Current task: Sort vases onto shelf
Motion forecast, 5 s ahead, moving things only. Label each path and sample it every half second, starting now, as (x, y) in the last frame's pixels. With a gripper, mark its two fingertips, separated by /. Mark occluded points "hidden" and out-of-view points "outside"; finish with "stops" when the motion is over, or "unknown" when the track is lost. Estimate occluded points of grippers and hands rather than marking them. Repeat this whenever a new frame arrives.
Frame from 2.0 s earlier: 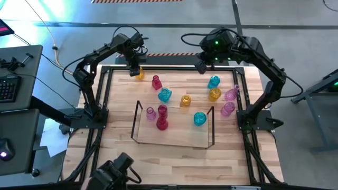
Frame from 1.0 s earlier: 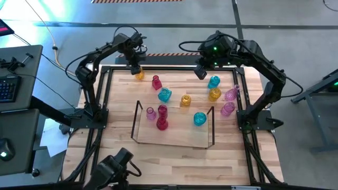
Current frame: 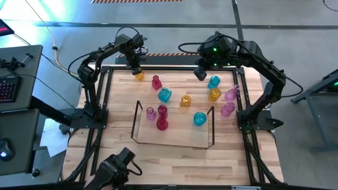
ribbed amber glass vase: (139, 74) (138, 72) (141, 69) (159, 80) (177, 91) (180, 104) (180, 112) (179, 115) stops
robot's left gripper: (137, 72)/(138, 72) (135, 69)/(136, 70) (137, 69)/(137, 70) (157, 71)/(157, 72) (171, 91)/(171, 93) (175, 106)/(175, 108) (174, 110)/(174, 111) (175, 114)/(174, 115) (175, 112)/(174, 113) (175, 112)/(174, 113) (175, 113)/(174, 116)
robot's right gripper: (195, 63)/(195, 63) (195, 63)/(195, 63) (195, 62)/(195, 62) (197, 58)/(197, 58) (204, 51)/(204, 51) (210, 50)/(210, 50) (210, 51)/(210, 51) (210, 52)/(210, 52) stops

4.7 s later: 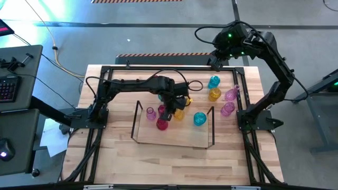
robot's left gripper: (175, 112)/(174, 114) (175, 112)/(174, 116) (177, 112)/(176, 115) (178, 102)/(177, 105) (158, 65)/(159, 69) (132, 53)/(134, 57) (130, 52)/(132, 56) (133, 60)/(134, 64) stops
robot's right gripper: (211, 54)/(211, 54) (211, 54)/(211, 54) (211, 54)/(211, 54) (209, 62)/(209, 62) (201, 76)/(201, 76) (178, 84)/(178, 84) (171, 84)/(171, 84) (190, 71)/(190, 71) (192, 86)/(192, 86) (184, 90)/(184, 90) (184, 90)/(184, 90)

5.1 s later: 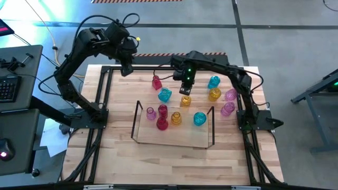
amber glass vase: (185, 101) (185, 101) (182, 98) (179, 96) (179, 96) (179, 97) (179, 98) (179, 98) (178, 98) (176, 101) (178, 96)
robot's right gripper: (186, 91)/(186, 91) (186, 93)/(188, 88) (186, 98)/(188, 94) (181, 91)/(183, 86) (179, 89)/(181, 85) (179, 91)/(182, 87) (179, 91)/(181, 87) (179, 96)/(181, 92) (178, 94)/(180, 91) (179, 95)/(180, 95) (181, 89)/(181, 89)

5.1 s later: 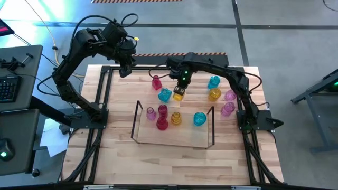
amber glass vase: (178, 95) (177, 92) (177, 108) (176, 119) (176, 125) (175, 132) stops
robot's right gripper: (182, 88)/(182, 88) (183, 86)/(183, 85) (184, 102)/(184, 102) (182, 115)/(182, 115) (177, 125)/(177, 125) (177, 128)/(177, 128) (177, 129)/(177, 129) (177, 129)/(177, 128) (177, 131)/(178, 129) (176, 128)/(177, 127) (181, 115)/(181, 115)

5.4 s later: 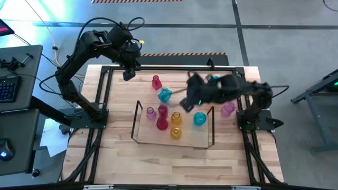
robot's left gripper: (140, 66)/(141, 70) (153, 69)/(154, 72) (151, 70)/(151, 72) (158, 66)/(159, 69) (167, 62)/(168, 64) (172, 57)/(173, 59) (172, 58)/(173, 60) (167, 51)/(168, 53) (166, 49)/(167, 52) stops
robot's right gripper: (188, 90)/(188, 90) (198, 66)/(198, 66) (205, 55)/(205, 55) (209, 55)/(209, 55) (227, 75)/(227, 75) (238, 83)/(238, 83) (240, 84)/(243, 82) (239, 89)/(243, 86) (237, 87)/(242, 84) (237, 82)/(242, 80) (236, 82)/(241, 80)

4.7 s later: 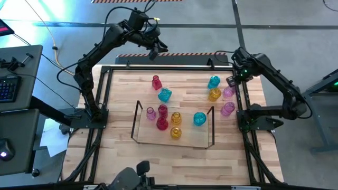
robot's right gripper: (236, 83)/(241, 81) (235, 82)/(240, 81) (234, 82)/(239, 81) (230, 85)/(236, 84) (228, 83)/(233, 83) (226, 82)/(234, 82) (225, 81)/(233, 80) (226, 82)/(232, 82) (227, 82)/(231, 82) (227, 83)/(231, 83) (230, 85)/(234, 85)

